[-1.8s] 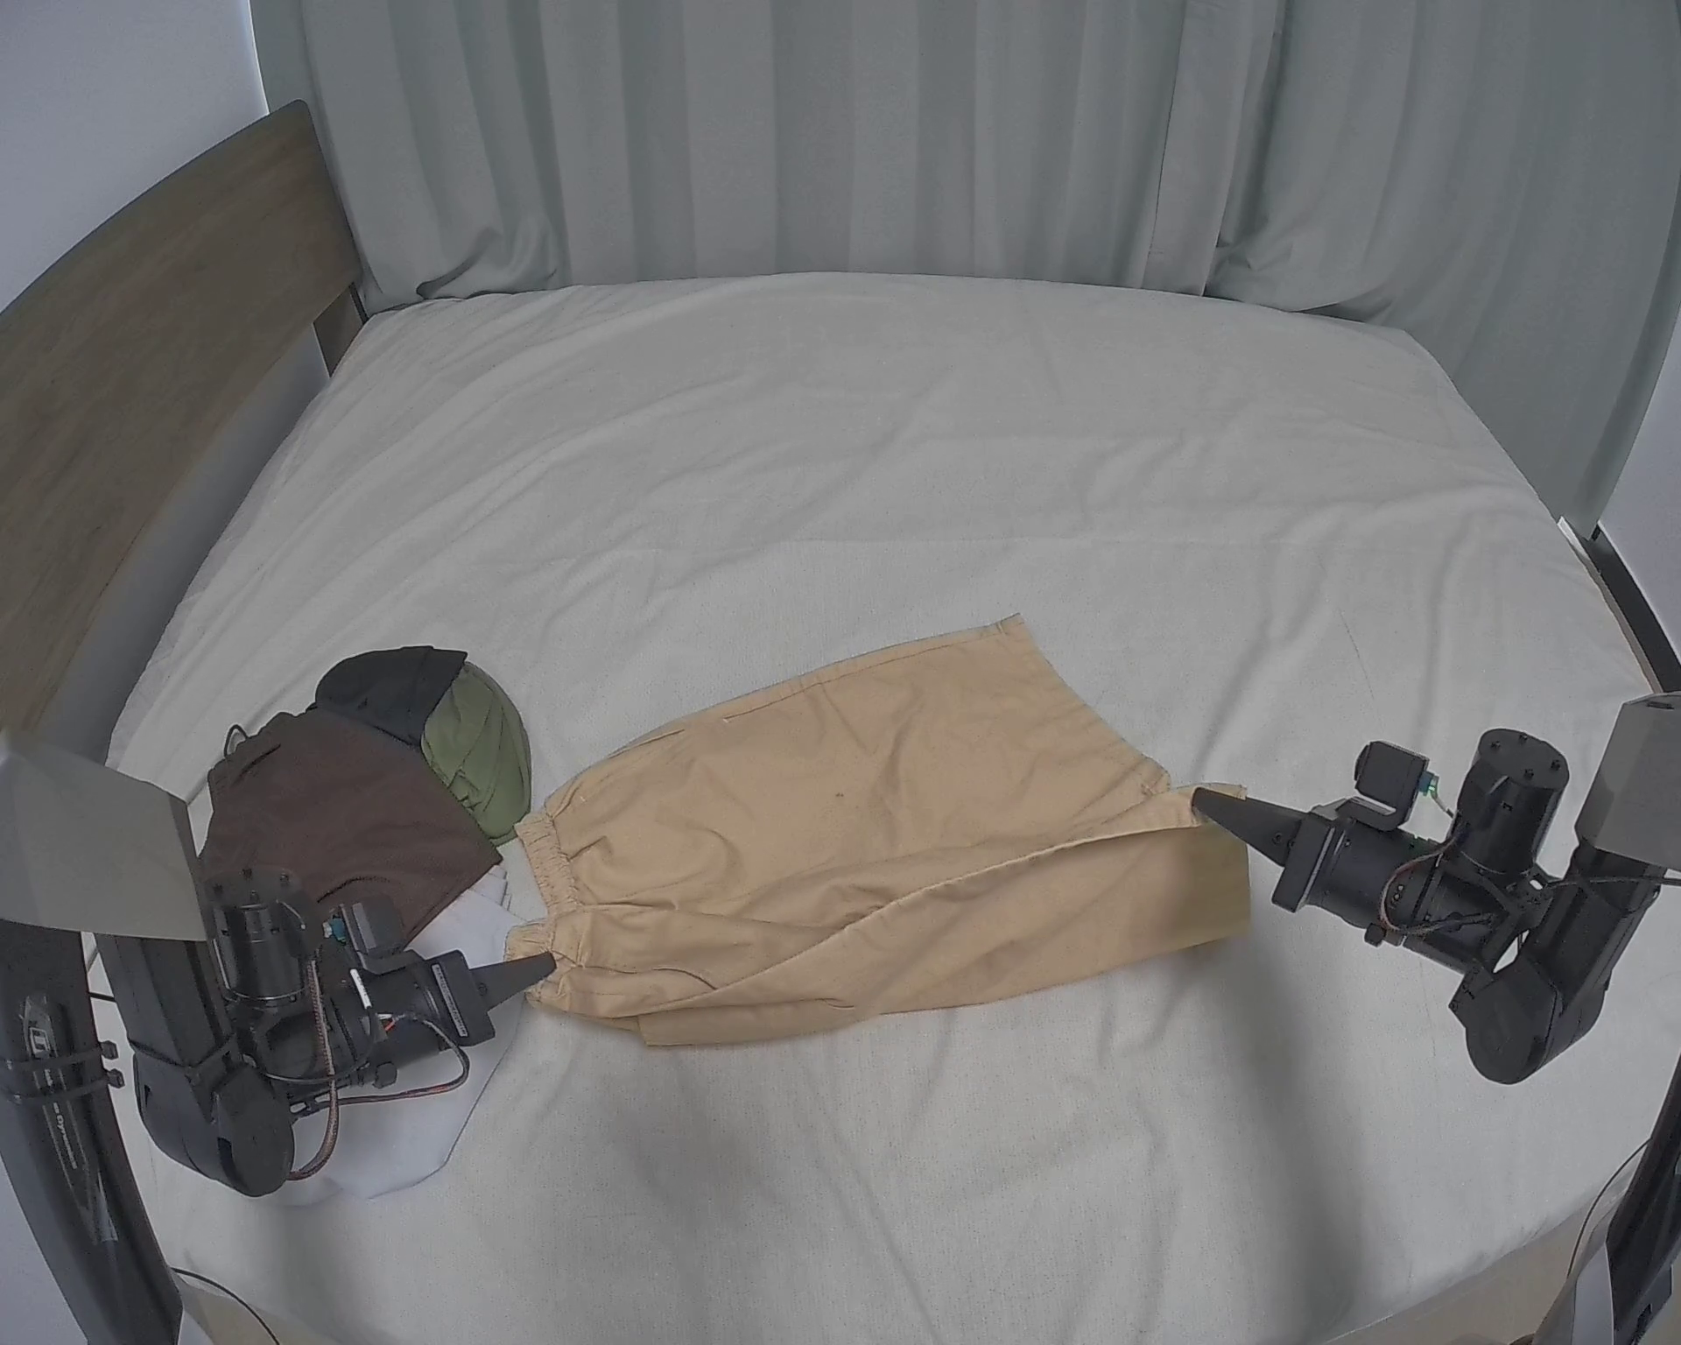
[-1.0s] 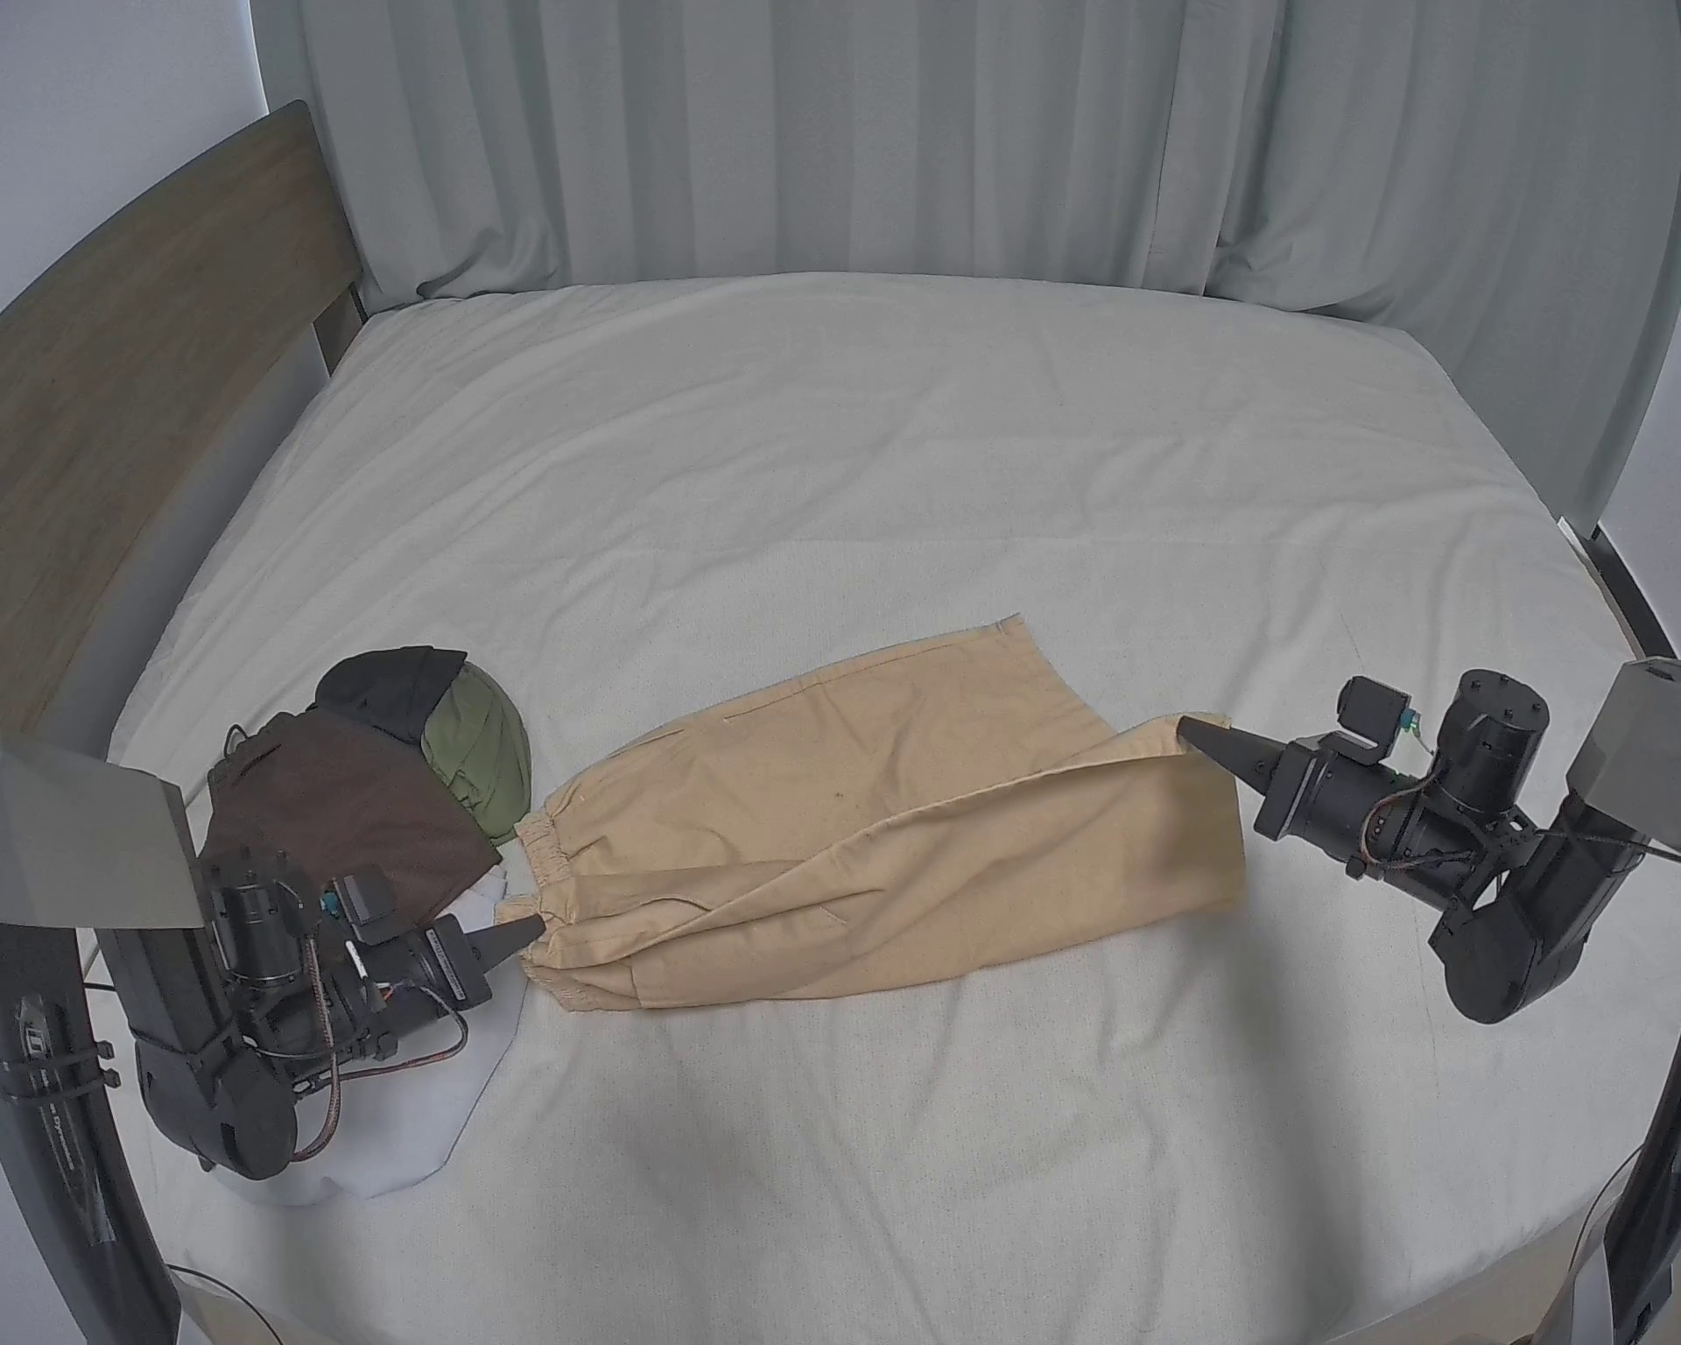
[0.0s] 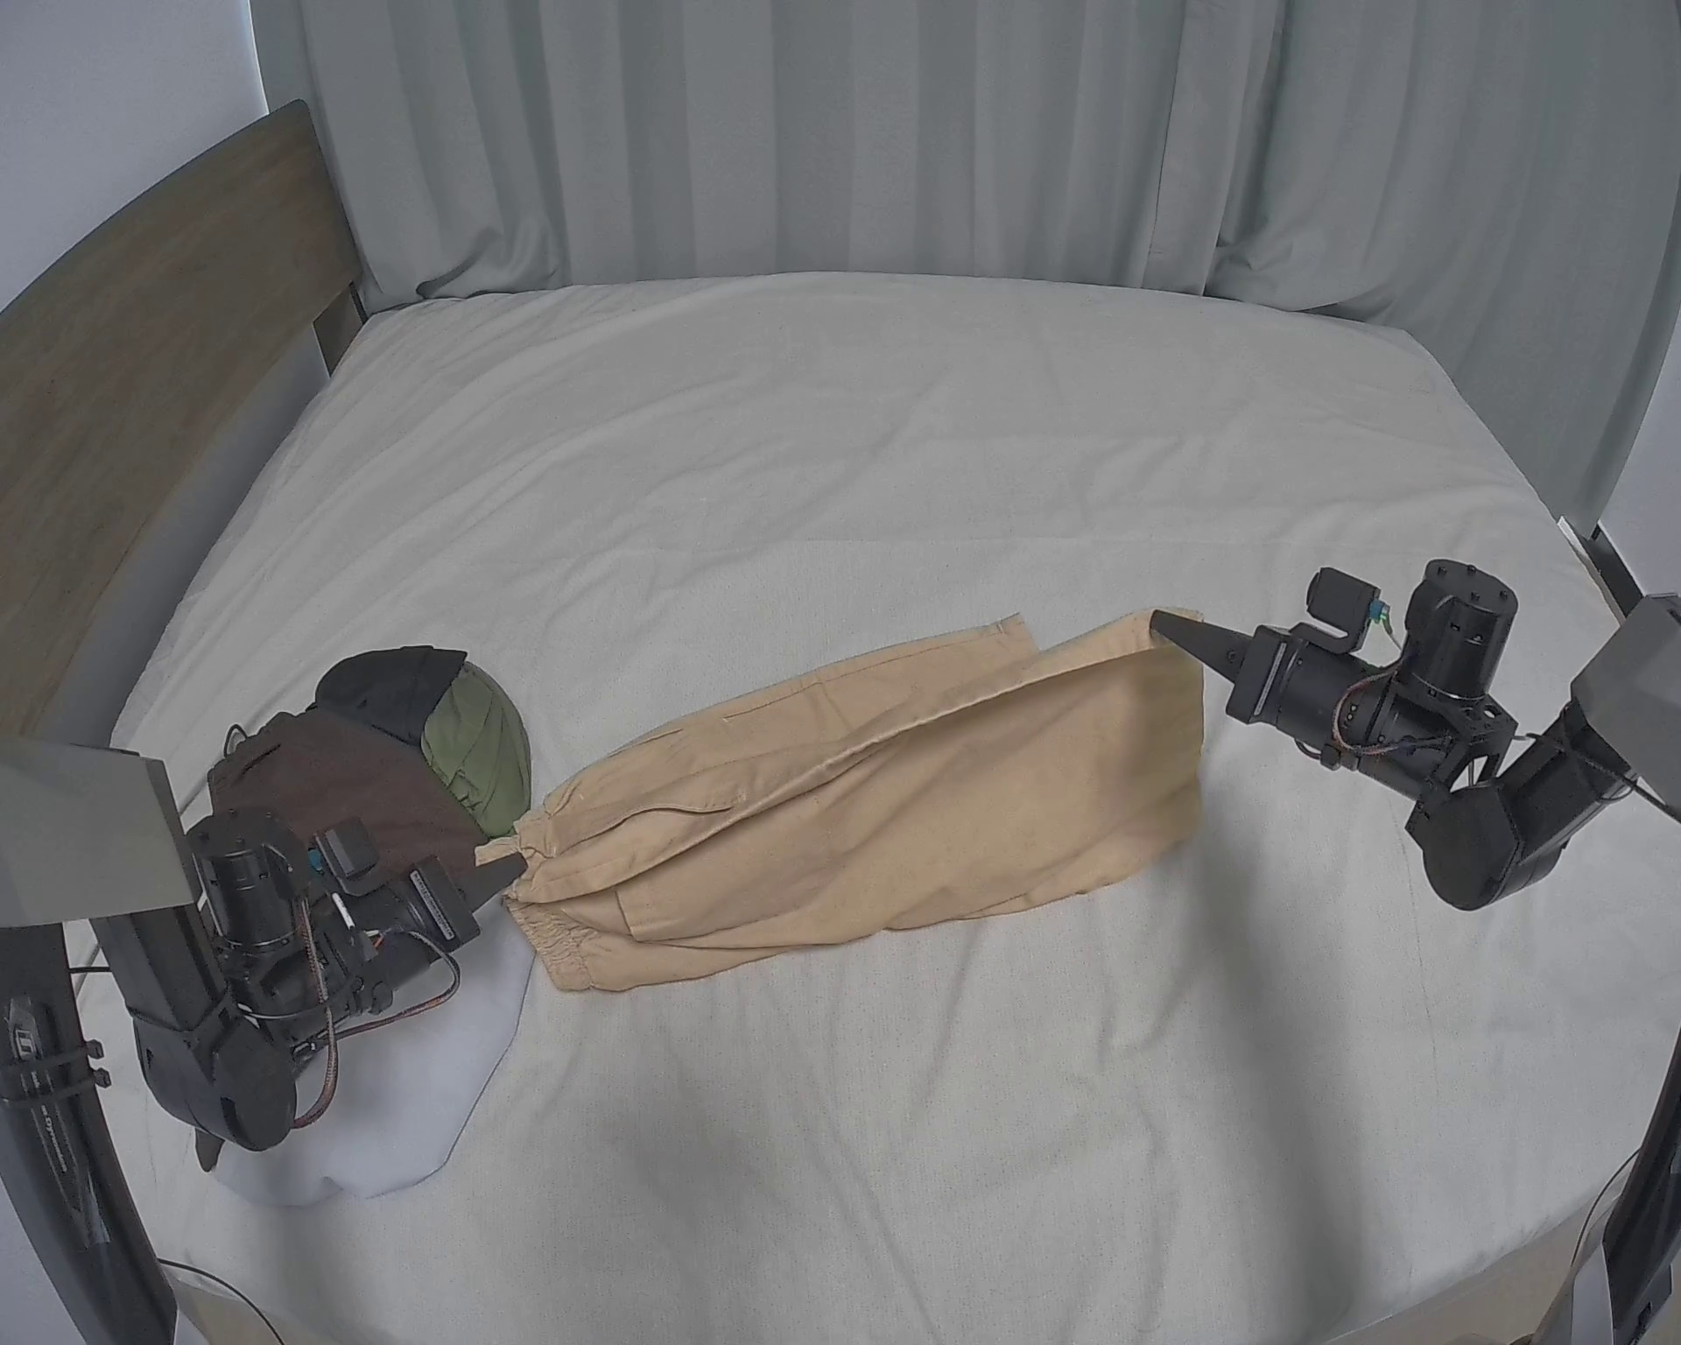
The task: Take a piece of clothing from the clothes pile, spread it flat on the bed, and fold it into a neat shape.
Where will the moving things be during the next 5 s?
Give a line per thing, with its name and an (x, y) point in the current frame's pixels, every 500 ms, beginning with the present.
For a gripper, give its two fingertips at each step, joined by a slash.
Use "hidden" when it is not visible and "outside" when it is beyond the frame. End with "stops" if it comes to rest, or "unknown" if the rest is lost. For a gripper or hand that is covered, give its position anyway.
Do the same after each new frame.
khaki shorts: (864, 806) (862, 793) (859, 790) (857, 793) (854, 798) (835, 805) stops
robot's left gripper: (516, 869)/(521, 865) (510, 857)/(515, 853) (516, 853)/(521, 849) (521, 851)/(526, 847) (532, 855)/(537, 851) (512, 869)/(556, 824) (490, 844)/(545, 779) (477, 806)/(531, 739) (464, 764)/(522, 707) (453, 733)/(524, 715) (454, 747)/(549, 819)
robot's right gripper: (1157, 615)/(1160, 615) (1129, 573)/(1132, 573) (1116, 579)/(1119, 579) (1099, 577)/(1103, 577) (1082, 594)/(1085, 594) (1062, 596)/(1099, 601) (1028, 640)/(1097, 645) (1012, 710)/(1084, 708) (1010, 782)/(1083, 776) (1017, 823)/(1090, 815) (1022, 849)/(1094, 841)

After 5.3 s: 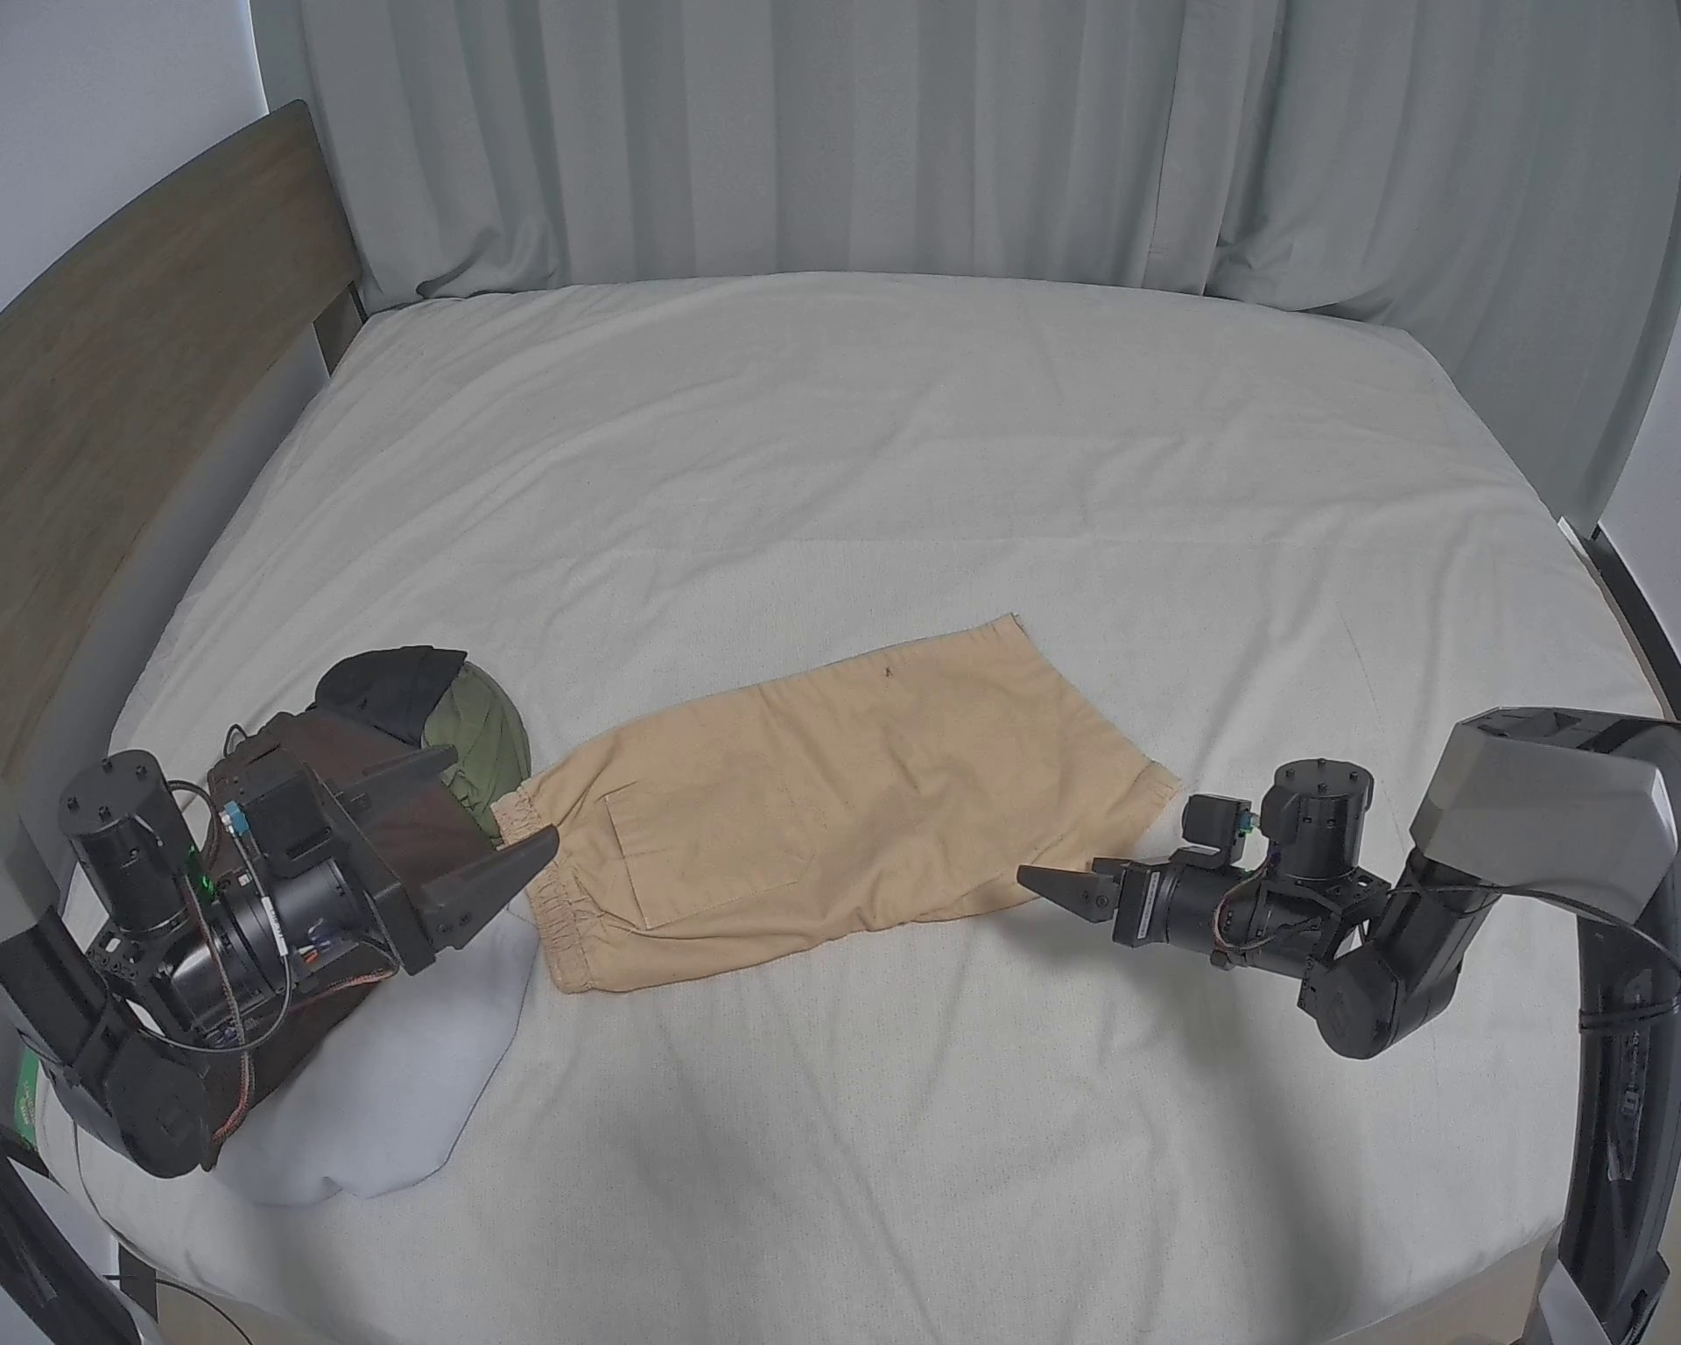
khaki shorts: (830, 806) (830, 806) (830, 806) (830, 806) (830, 806) (833, 811) (846, 825) (873, 855) (910, 902) (929, 930) (937, 943)
robot's left gripper: (456, 759)/(551, 839) (456, 772)/(551, 848) (461, 794)/(555, 867) stops
robot's right gripper: (1023, 866)/(1096, 858) (1018, 886)/(1092, 879) (1002, 877)/(1075, 882) (953, 849)/(1026, 865) (956, 846)/(1019, 860) (989, 861)/(994, 862) (1006, 887)/(1011, 888) (1038, 926)/(1043, 927) (1086, 990)/(1092, 991) (1107, 1038)/(1113, 1039) (1103, 1055)/(1118, 1056)

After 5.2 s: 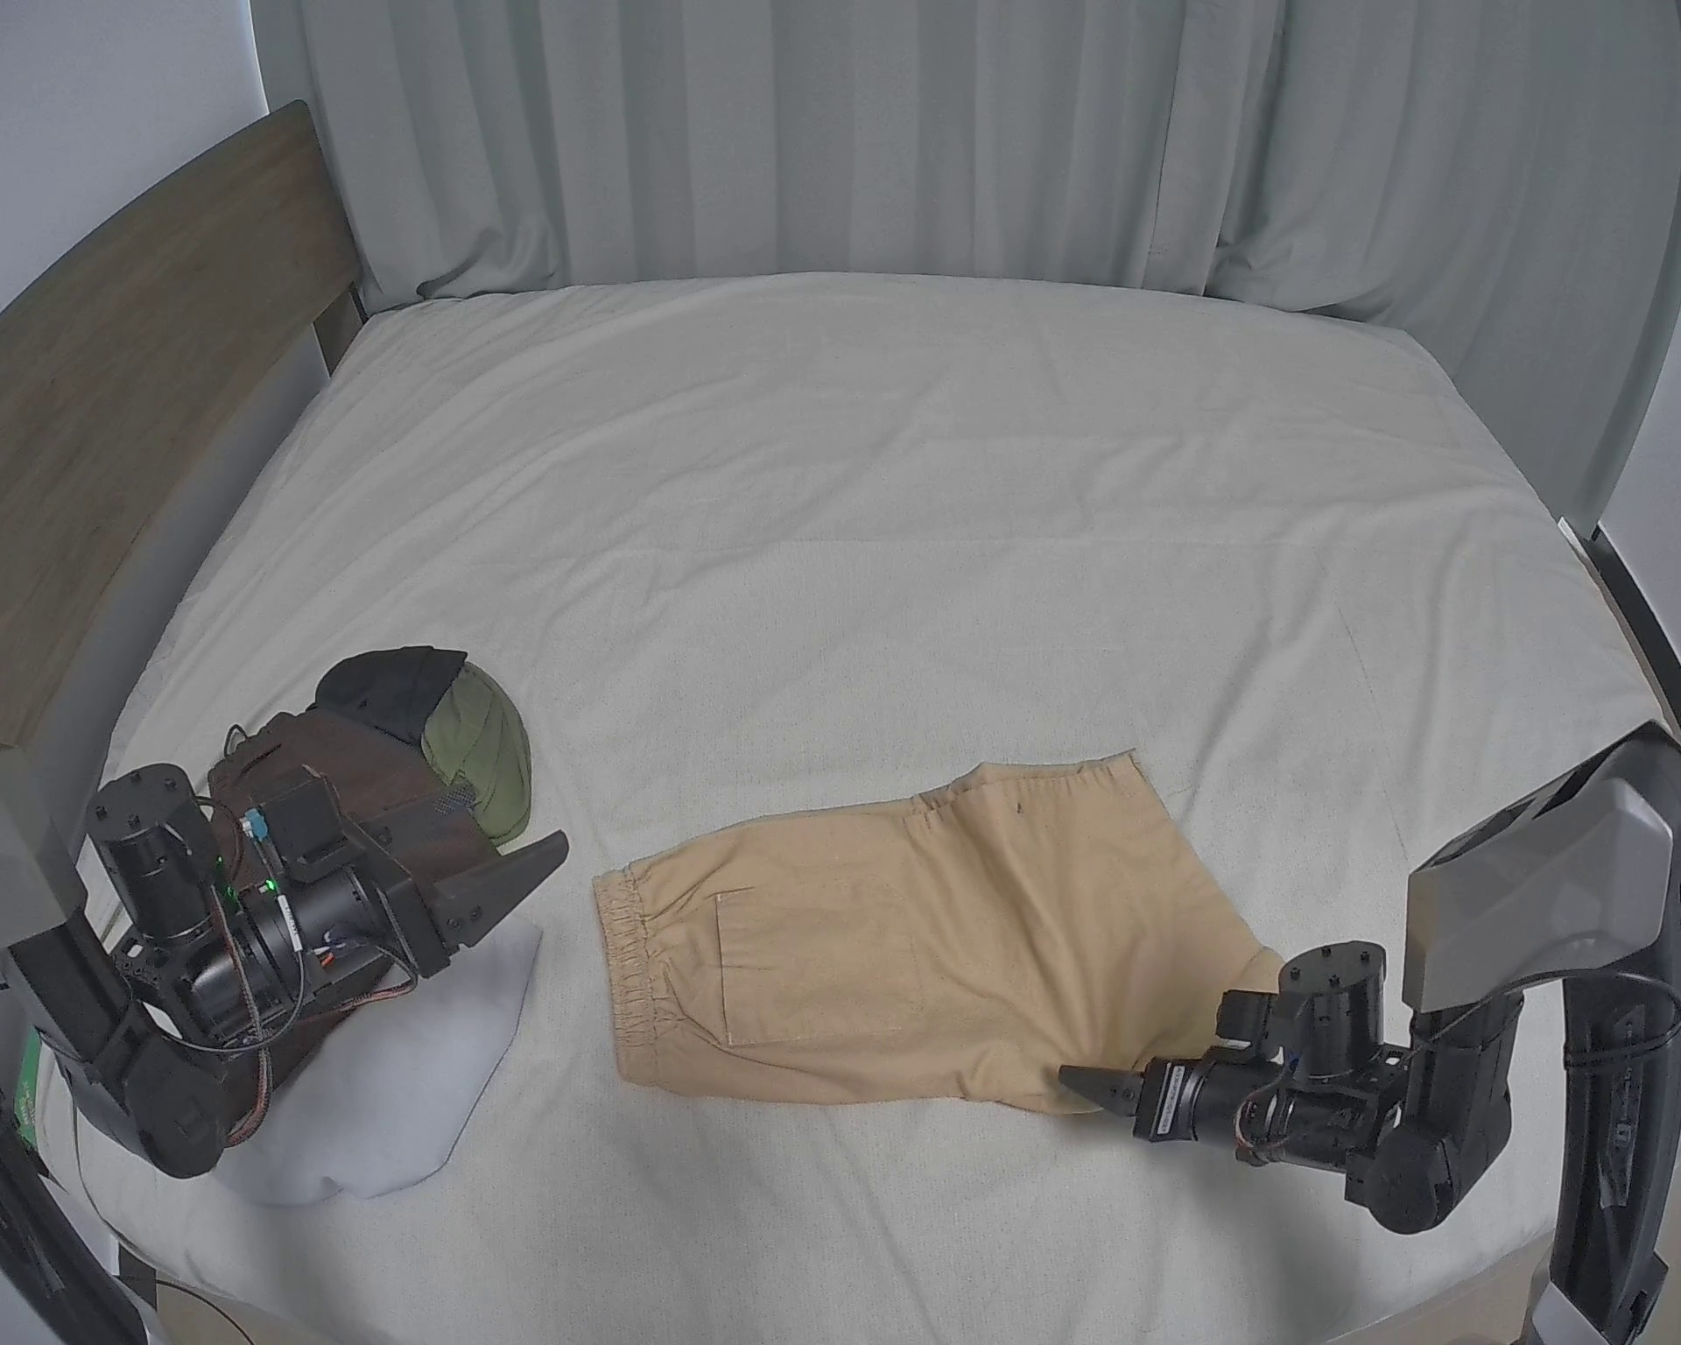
robot's left gripper: (473, 796)/(561, 845) (479, 781)/(561, 822) (491, 779)/(570, 827) (502, 790)/(579, 843) (523, 822)/(600, 872) (548, 879)/(623, 911) (569, 927)/(649, 942) (582, 947)/(664, 942) (594, 982)/(674, 970) (616, 994)/(701, 974) (645, 998)/(727, 970)
robot's right gripper: (1065, 1067)/(1143, 1068) (1034, 1172)/(1121, 1147) (1017, 1016)/(1100, 990) (1081, 808)/(1155, 802) (1092, 784)/(1164, 780) (1090, 798)/(1162, 793) (1083, 808)/(1157, 803) (1080, 818)/(1154, 813) (1077, 829)/(1151, 823) (1071, 840)/(1146, 833) (1066, 849)/(1141, 841)

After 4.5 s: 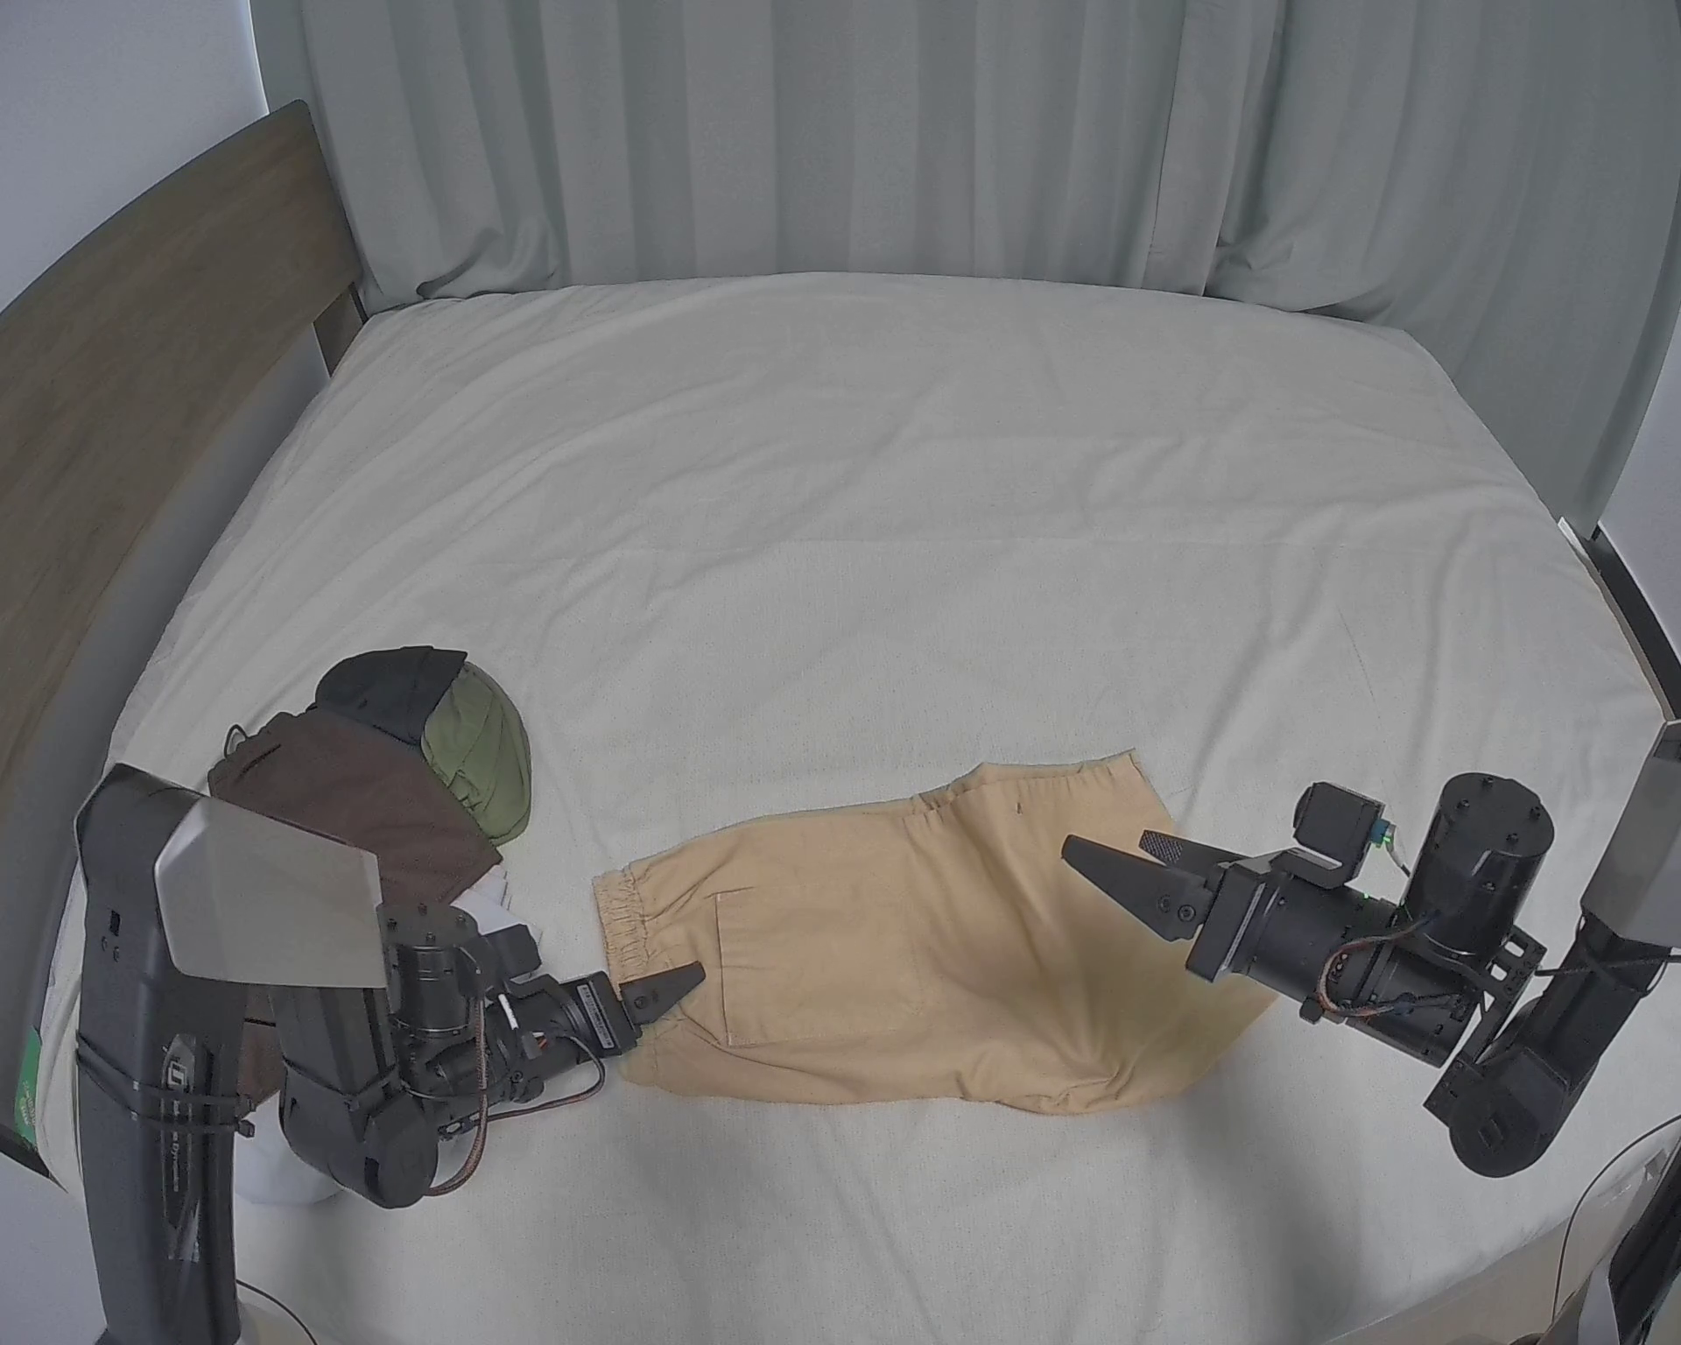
khaki shorts: (940, 948) (939, 948) (938, 948) (934, 948) (914, 946) (880, 951) (856, 964) (819, 967) stops
robot's left gripper: (616, 994)/(701, 974) (645, 998)/(727, 970) (680, 990)/(689, 986) (667, 986)/(677, 983) (634, 967)/(643, 963) (592, 957)/(601, 954) (573, 980)/(581, 978) (530, 961)/(537, 960) (502, 953)/(508, 952) (520, 938)/(527, 937) (552, 939)/(559, 938)

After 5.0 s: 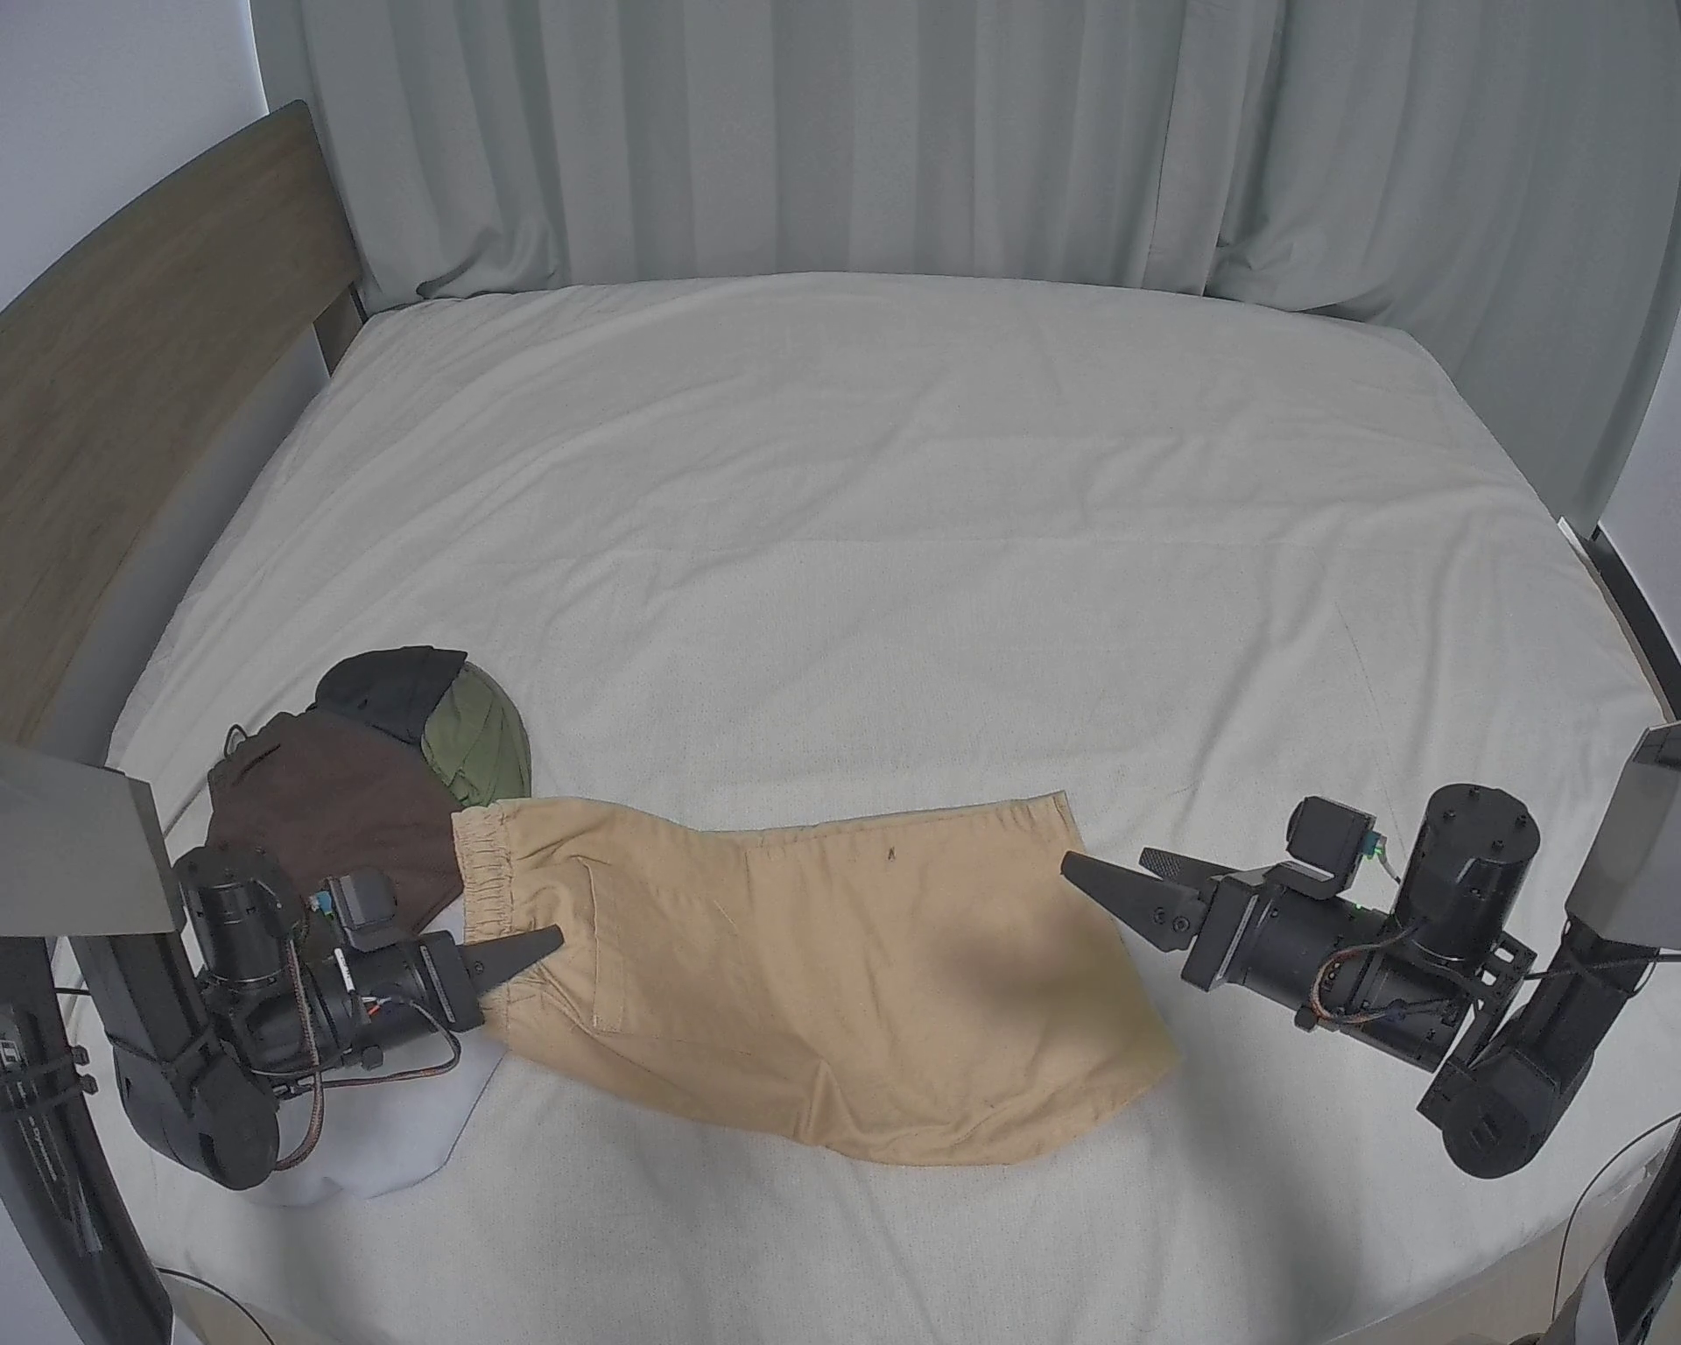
khaki shorts: (814, 975) (827, 972) (840, 967) (859, 961) (889, 961) (915, 963) (935, 968) (948, 976) (957, 980) stops
robot's left gripper: (552, 939)/(559, 938) (593, 937)/(601, 937) (623, 912)/(631, 911) (661, 901)/(669, 900) (734, 906)/(742, 904) (780, 920)/(788, 918) (845, 916)/(853, 913) (894, 906)/(903, 903) (943, 939)/(952, 937) (936, 948)/(972, 942) (930, 948)/(1018, 944)
robot's right gripper: (1070, 856)/(1146, 850) (1072, 855)/(1147, 849) (1072, 853)/(1148, 847) (1072, 850)/(1148, 844) (1080, 839)/(1154, 835) (1087, 830)/(1161, 828) (1101, 819)/(1173, 820) (1120, 797)/(1190, 801) (1124, 790)/(1194, 795) (1127, 788)/(1196, 794) (1118, 803)/(1188, 807)

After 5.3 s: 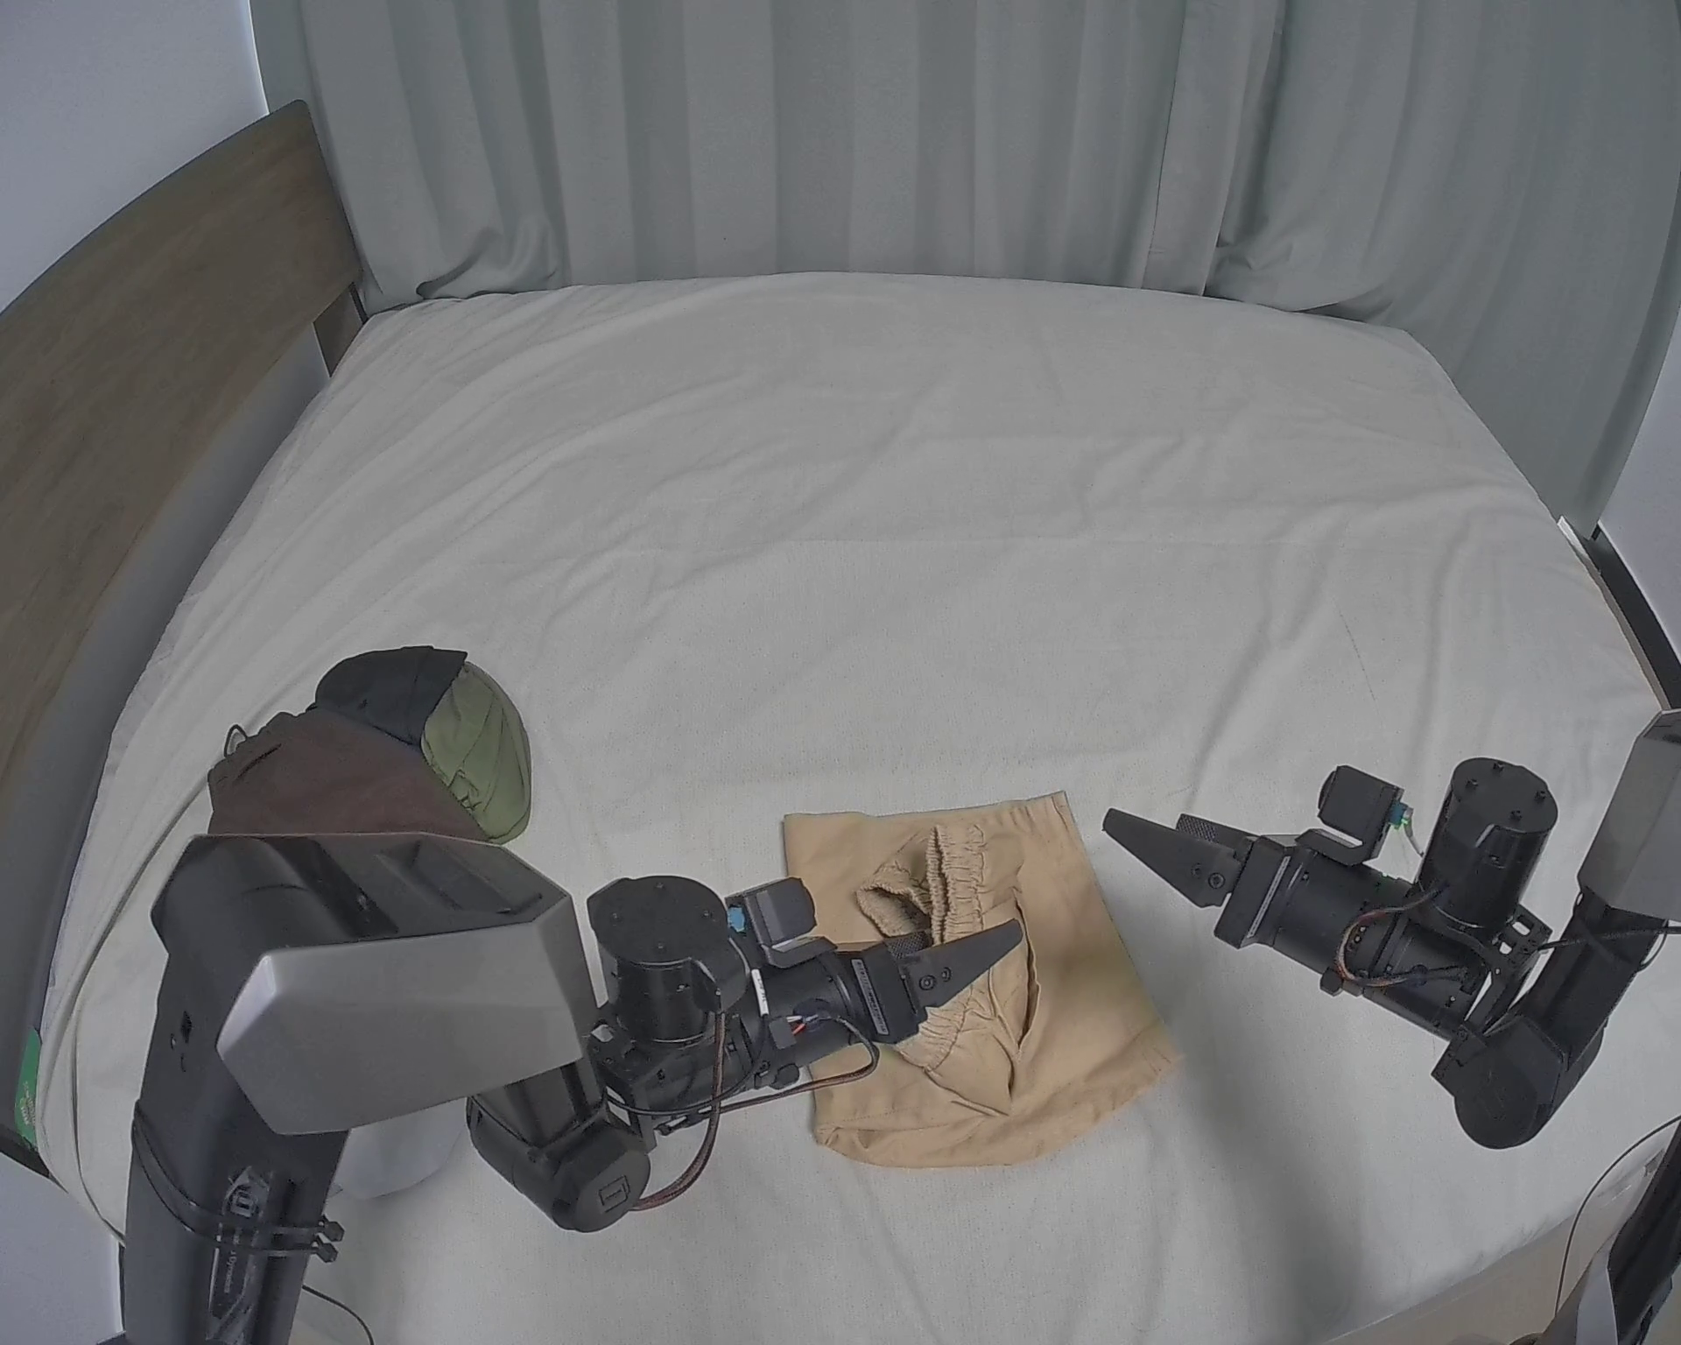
robot's left gripper: (923, 939)/(1014, 933) (958, 935)/(1054, 933) (948, 889)/(1045, 883) (786, 819)/(891, 844) (608, 819)/(713, 902) (561, 818)/(662, 901) (544, 811)/(644, 894) (543, 808)/(643, 891) stops
robot's right gripper: (1112, 814)/(1183, 816) (1111, 815)/(1182, 818) (1099, 821)/(1170, 824) (1055, 869)/(1130, 866) (1038, 901)/(1115, 896) (1027, 951)/(1106, 946) (1023, 1015)/(1104, 1008) (1026, 1062)/(1109, 1055) (1024, 1030)/(1106, 1025) (1043, 902)/(1125, 911) (1046, 913)/(1129, 925)

